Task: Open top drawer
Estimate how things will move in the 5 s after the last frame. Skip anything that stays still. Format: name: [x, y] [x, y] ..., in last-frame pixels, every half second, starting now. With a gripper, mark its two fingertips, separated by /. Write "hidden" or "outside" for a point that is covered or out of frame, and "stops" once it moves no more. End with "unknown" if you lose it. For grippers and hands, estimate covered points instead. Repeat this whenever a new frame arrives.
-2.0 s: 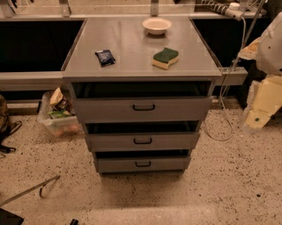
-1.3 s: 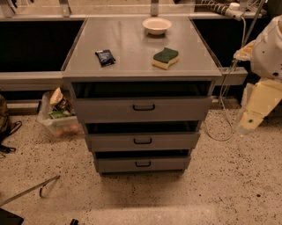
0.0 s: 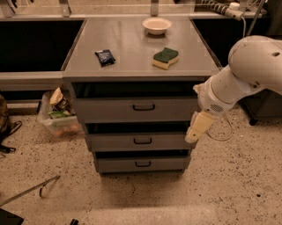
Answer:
robot gripper with yellow fingers: [193, 88]/[188, 141] [189, 89]/[186, 142] [178, 94]/[179, 146] [165, 96]/[171, 145] [163, 93]/[167, 139] [163, 91]/[165, 134] [162, 91]/[164, 133] [160, 92]/[162, 134] [158, 93]/[160, 135] [157, 95]/[160, 138] [156, 98]/[159, 140]

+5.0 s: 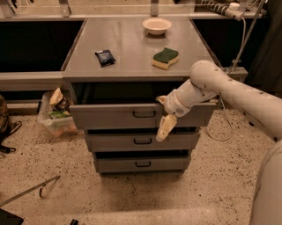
gray top drawer with black handle: [143, 98] [143, 98] [143, 100] [143, 102] [143, 103] [143, 104] [143, 108] [143, 109] [144, 111] [144, 115] [144, 118]
robot gripper with yellow fingers: [156, 98]/[159, 140] [156, 100]/[158, 142] [154, 102]/[157, 144] [152, 105]/[157, 146] [152, 107]/[157, 147] [152, 108]/[157, 148] [151, 114]/[157, 152] [150, 116]/[157, 156] [150, 119]/[158, 160] [149, 125]/[158, 166] [148, 130]/[159, 173]

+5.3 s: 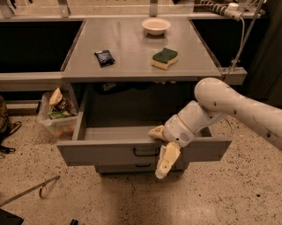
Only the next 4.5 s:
gray top drawer with black handle: [144, 121] [144, 126] [145, 128] [145, 136] [145, 138] [145, 140] [146, 142] [146, 148] [145, 150] [145, 151]
robot gripper with yellow fingers: [148, 134]/[159, 177] [148, 141]/[162, 187] [146, 146]/[162, 194] [147, 156]/[164, 207] [147, 160]/[165, 212] [146, 163]/[164, 217] [148, 168]/[166, 223] [147, 177]/[166, 223] [145, 181]/[166, 223] [145, 181]/[165, 223]

